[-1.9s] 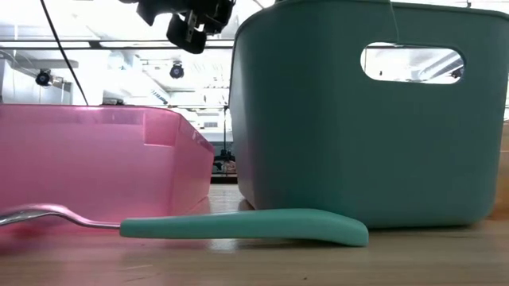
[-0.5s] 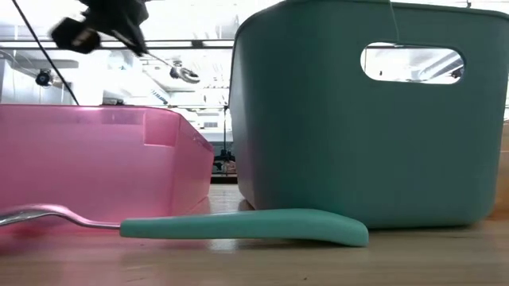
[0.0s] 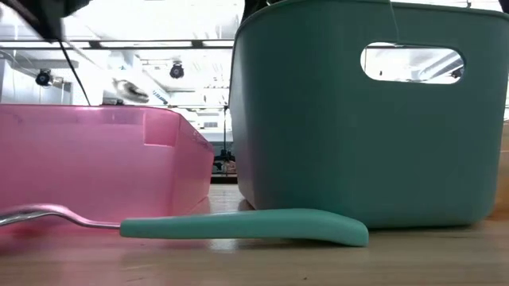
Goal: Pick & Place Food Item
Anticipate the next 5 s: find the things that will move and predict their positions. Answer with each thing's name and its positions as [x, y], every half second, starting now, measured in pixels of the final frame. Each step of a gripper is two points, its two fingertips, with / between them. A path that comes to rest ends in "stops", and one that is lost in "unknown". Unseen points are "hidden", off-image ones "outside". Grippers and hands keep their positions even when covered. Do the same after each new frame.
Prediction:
all-metal spoon: [91, 64] [65, 95] hidden hidden hidden hidden hidden hidden hidden hidden hidden
translucent pink bin: [91, 164] [91, 164] [91, 164] [90, 164] [85, 164] [80, 164] [80, 164] [80, 164] [82, 166] [89, 169] [94, 169]
robot's left gripper: [59, 42]/[59, 42] [28, 91]/[28, 91] [44, 143]/[44, 143] [35, 191]/[35, 191] [35, 200]/[39, 199] [36, 178]/[64, 166] [130, 26]/outside [28, 15]/outside outside [89, 167]/[82, 166] [138, 74]/[121, 53]
robot's right gripper: [238, 43]/[260, 60] [232, 28]/[256, 52] outside/[254, 24] outside outside outside outside outside outside outside outside

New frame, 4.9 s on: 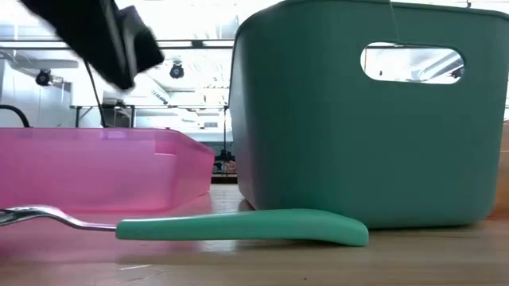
green-handled utensil: [173, 227] [173, 227] [173, 227] [173, 227] [173, 227] [173, 227] [169, 232] [166, 237] [162, 242] [157, 244] [151, 246]
robot's left gripper: [124, 95]/[114, 84] [152, 98]/[113, 56] [133, 164]/[86, 154] [118, 218]/[67, 230] [111, 225]/[59, 241] [85, 234]/[51, 244] [37, 250]/[34, 251] [23, 254]/[16, 256] [43, 250]/outside [54, 262]/[9, 279] [30, 269]/[28, 270]

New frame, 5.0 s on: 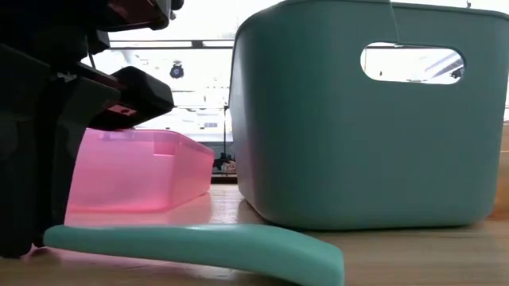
green-handled utensil: [151, 246] [137, 108] [128, 67] [123, 91] [118, 116] [116, 150] [114, 186] [112, 199] [115, 197] [111, 200] [119, 200]
robot's left gripper: [30, 269]/[28, 270] [28, 180]/[28, 180] [68, 27]/[68, 27] [105, 71]/[105, 71] [124, 122]/[124, 122] [142, 124]/[141, 124] [148, 164]/[148, 164] [147, 179]/[147, 180] [152, 178]/[143, 180] [168, 171]/[131, 183] [178, 155]/[128, 174]

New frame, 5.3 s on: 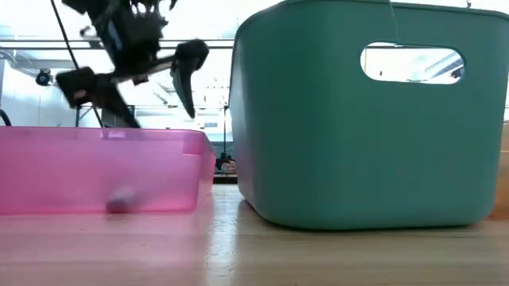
robot's left gripper: [192, 120]/[144, 140] [210, 71]/[196, 62] [241, 88]/[257, 72] [251, 138]/[271, 131] [260, 161]/[281, 156] [252, 183]/[275, 181] [256, 183]/[268, 182] [245, 190]/[254, 189] [244, 191]/[244, 191] [245, 189]/[245, 189] [246, 173]/[246, 173]

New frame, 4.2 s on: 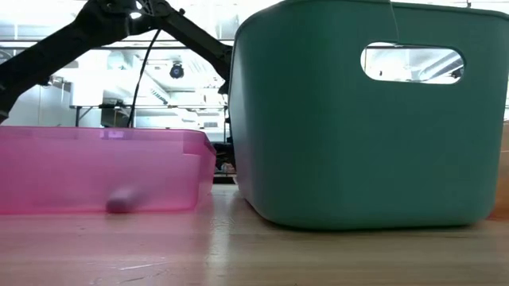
gray-handled spoon: [266, 183] hidden hidden hidden hidden hidden [167, 91] [149, 108] [131, 125] [113, 157] [95, 193]
robot's left gripper: [244, 191]/[244, 191] [245, 182]/[245, 182] [247, 171]/[247, 171] [246, 158]/[246, 158] [233, 119]/[233, 119] [199, 87]/[199, 87] [152, 92]/[152, 92] [125, 107]/[125, 107] [146, 127]/[146, 127] [131, 159]/[131, 159] [116, 178]/[116, 178]

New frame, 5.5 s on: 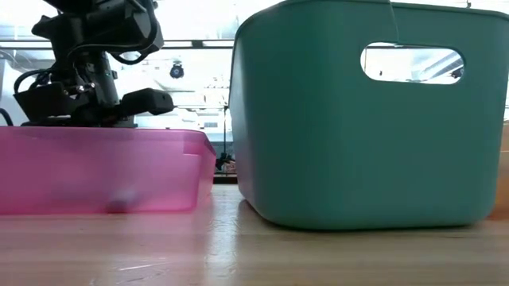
gray-handled spoon: [95, 193] [94, 199] [89, 202] stops
robot's left gripper: [115, 181]/[115, 181] [138, 175]/[136, 175] [157, 165]/[129, 177] [185, 85]/[149, 101] outside outside [120, 32]/outside [112, 52]/[90, 18] [107, 62]/[79, 29] [102, 63]/[57, 26] [106, 64]/[59, 38]

